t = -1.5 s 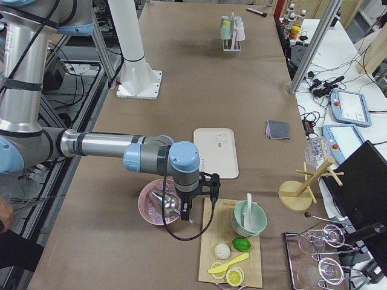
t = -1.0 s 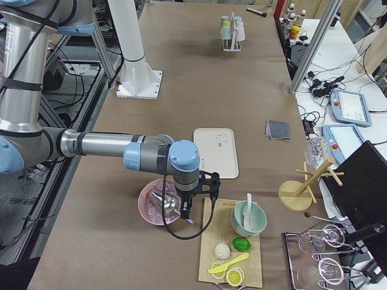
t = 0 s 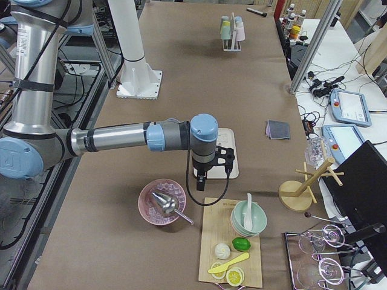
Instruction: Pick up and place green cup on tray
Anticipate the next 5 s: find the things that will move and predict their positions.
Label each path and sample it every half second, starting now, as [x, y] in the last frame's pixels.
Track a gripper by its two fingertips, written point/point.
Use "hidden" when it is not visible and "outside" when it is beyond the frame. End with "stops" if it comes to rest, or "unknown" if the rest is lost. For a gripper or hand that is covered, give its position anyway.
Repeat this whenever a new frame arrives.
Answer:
robot's left gripper: outside outside outside outside outside outside outside [225, 1]/[218, 6] [224, 9]/[213, 14] [221, 17]/[209, 22] [218, 23]/[208, 25]
robot's right gripper: [204, 167]/[202, 187] [214, 157]/[213, 174] [216, 159]/[217, 176] [215, 165]/[215, 181] [213, 170]/[213, 185] [212, 172]/[213, 184] [212, 173]/[212, 183] [212, 175]/[212, 181] [211, 177]/[211, 182] stops

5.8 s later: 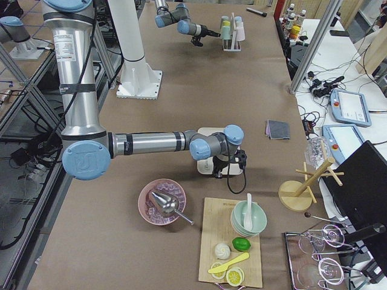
cream rectangular tray: [219, 150] [220, 142] [222, 133] [223, 120] [222, 105] [217, 92] [212, 80] [214, 75] [214, 74] [212, 77] [210, 79]
robot's left gripper: [220, 36]/[212, 34] [222, 38]/[215, 34] [223, 37]/[217, 32] [224, 37]/[218, 32] [225, 38]/[218, 32] [228, 35]/[221, 31] [228, 36]/[222, 31] [230, 37]/[223, 31] [231, 36]/[225, 31] [231, 34]/[226, 31] [230, 29]/[226, 25]
robot's right gripper: [214, 174]/[214, 175] [215, 165]/[215, 166] [216, 156]/[216, 157] [217, 144]/[217, 145] [219, 122]/[219, 122] [213, 105]/[213, 106] [208, 94]/[208, 95] [210, 87]/[210, 88] [206, 87]/[206, 88] [204, 90]/[204, 90] [209, 87]/[207, 95]

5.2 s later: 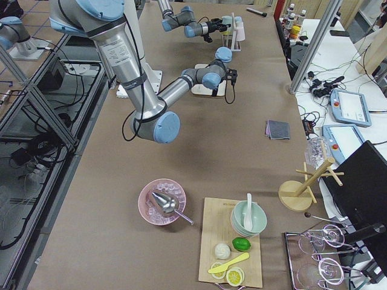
green cup: [227, 24] [228, 18] [230, 11] [232, 23] [231, 37] [227, 49] [223, 60] [220, 64] [217, 68] [214, 72] [213, 73]
robot's left gripper: [230, 26]/[226, 22] [231, 17]/[227, 14] [233, 10]/[228, 9] [239, 21]/[235, 26] [241, 37]/[233, 45] [237, 51]/[228, 57] [227, 62]/[218, 66] [221, 68]/[213, 70] [219, 73]/[211, 74] [218, 75]/[210, 77] [218, 76]/[210, 78]
robot's right gripper: [214, 85]/[213, 97] [218, 96]/[219, 109] [223, 118]/[227, 132] [227, 144]/[230, 160] [220, 164]/[222, 182] [213, 180]/[214, 201] [207, 187]/[207, 208] [203, 189]/[203, 210] [200, 191]/[200, 212] stops

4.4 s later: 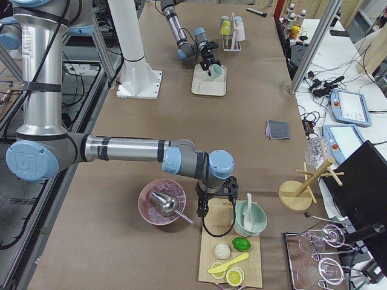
robot's left gripper: [218, 75]/[210, 77] [218, 76]/[210, 78] [219, 75]/[208, 77] [218, 69]/[206, 71] [229, 55]/[217, 58] [254, 34]/[247, 43] [256, 13]/[253, 22] [240, 1]/[241, 6] outside/[231, 2] outside/[225, 2] outside/[225, 2]

